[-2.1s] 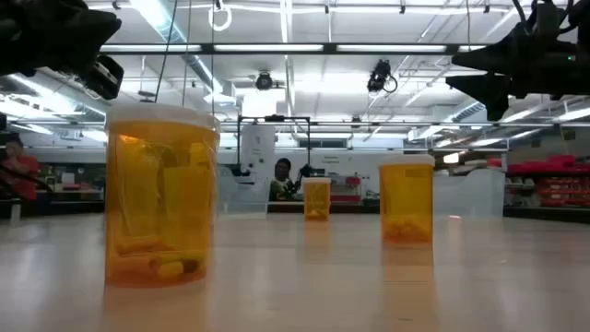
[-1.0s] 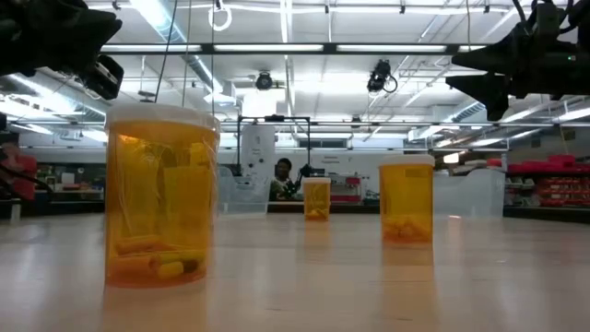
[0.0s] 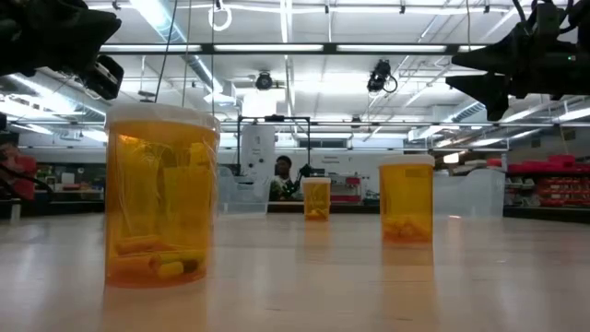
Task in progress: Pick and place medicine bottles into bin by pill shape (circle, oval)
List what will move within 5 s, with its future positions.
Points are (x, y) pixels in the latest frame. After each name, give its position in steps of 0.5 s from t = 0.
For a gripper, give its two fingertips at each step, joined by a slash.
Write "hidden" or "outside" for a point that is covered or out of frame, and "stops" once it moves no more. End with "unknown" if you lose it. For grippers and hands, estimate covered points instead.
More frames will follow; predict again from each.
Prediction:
robot's left gripper: (118, 23)/(115, 19) (131, 39)/(130, 38) (165, 97)/(165, 96) (195, 101)/(195, 97) (188, 137)/(189, 128) (198, 138)/(193, 127) (213, 153)/(205, 143) (218, 161)/(209, 152) (216, 173)/(202, 172) (210, 191)/(195, 195) (210, 191)/(199, 193)
robot's right gripper: (451, 64)/(445, 83) (451, 64)/(445, 83) (451, 64)/(445, 83) (451, 64)/(445, 83) (450, 65)/(445, 84) (450, 69)/(445, 87) (450, 71)/(445, 89) (450, 73)/(445, 91) (450, 76)/(445, 94) (449, 81)/(445, 98) (449, 81)/(445, 98)

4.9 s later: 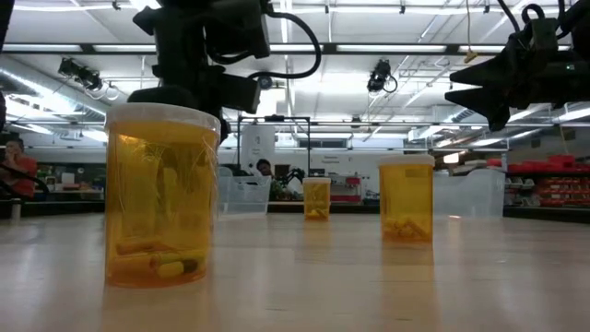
amber pill bottle with white cap: hidden (228, 170) (234, 162) (240, 154) (237, 186) (227, 194) stops
robot's left gripper: (210, 191)/(198, 193) (234, 165)/(230, 165) (253, 146)/(256, 145) (241, 152)/(248, 152) (237, 182)/(244, 184) (225, 187)/(234, 190) (224, 185)/(234, 190) (248, 164)/(258, 165) (277, 154)/(286, 152) (302, 157)/(303, 154) (311, 176)/(313, 175)

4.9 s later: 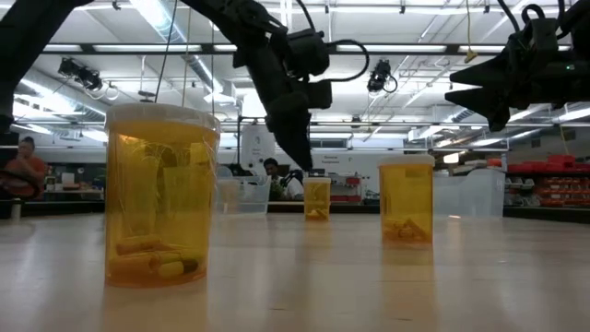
amber pill bottle with white cap: (316, 199) (316, 199) (316, 199) (309, 192) (291, 173) (273, 153) (248, 153) (243, 176) (234, 193) stops
robot's left gripper: (309, 171)/(311, 169) (317, 184)/(322, 184) (321, 191)/(326, 193) (325, 189)/(330, 190) (316, 158)/(321, 157) (282, 139)/(288, 137) (254, 149)/(261, 148) (249, 171)/(256, 170) (239, 183)/(247, 183) (240, 183)/(250, 184) (253, 163)/(263, 162)

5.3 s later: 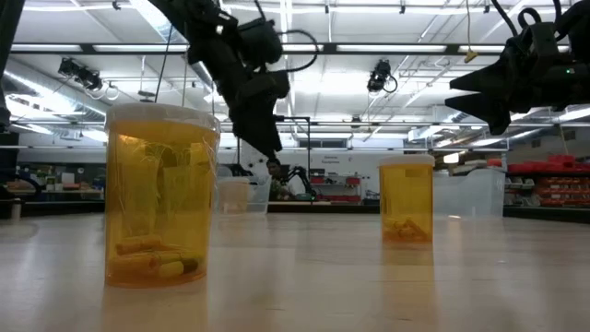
amber pill bottle with white cap: (407, 199) (407, 199) (407, 199) (407, 199) (407, 199) (407, 199) (407, 199) (408, 199) (379, 157) (328, 126) (277, 122)
robot's left gripper: (276, 158)/(281, 150) (286, 142)/(277, 122) (317, 131)/(317, 109) (362, 134)/(368, 109) (407, 144)/(421, 128) (414, 152)/(424, 144) (413, 175)/(417, 176) (410, 185)/(414, 188) (386, 149)/(390, 146) (328, 111)/(329, 111) (277, 117)/(279, 117)
robot's right gripper: (449, 88)/(445, 105) (449, 88)/(445, 105) (449, 88)/(445, 105) (449, 95)/(445, 112) (449, 97)/(445, 113) (449, 99)/(445, 115) stops

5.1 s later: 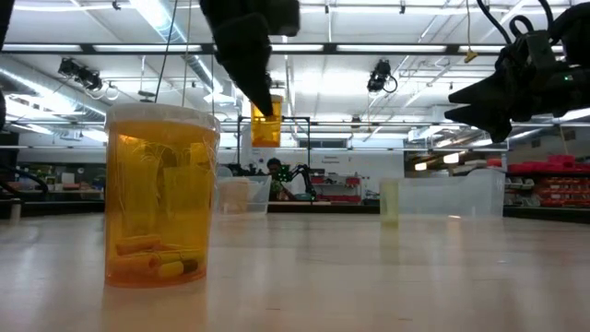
amber pill bottle with white cap: (266, 121) (240, 117) (216, 148) hidden hidden hidden hidden hidden hidden hidden hidden
robot's left gripper: (269, 114)/(271, 114) (241, 112)/(246, 112) (216, 149)/(223, 152) (199, 176)/(211, 179) (190, 181)/(205, 183) (204, 167)/(218, 171) (253, 115)/(263, 113) (263, 82)/(270, 77) (238, 73)/(240, 57) (220, 51)/(218, 27) (219, 29)/outside

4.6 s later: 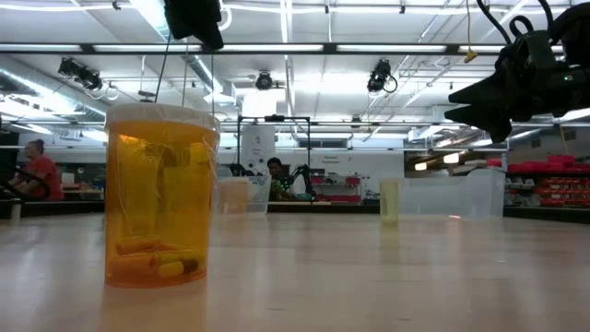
robot's left gripper: (220, 46)/(217, 21) (221, 29)/outside (217, 38)/(216, 1) (217, 38)/outside (220, 40)/(220, 2) (217, 38)/(217, 0) (202, 45)/(201, 5) (205, 47)/(204, 9) (207, 48)/(206, 5) (208, 45)/outside (224, 40)/outside

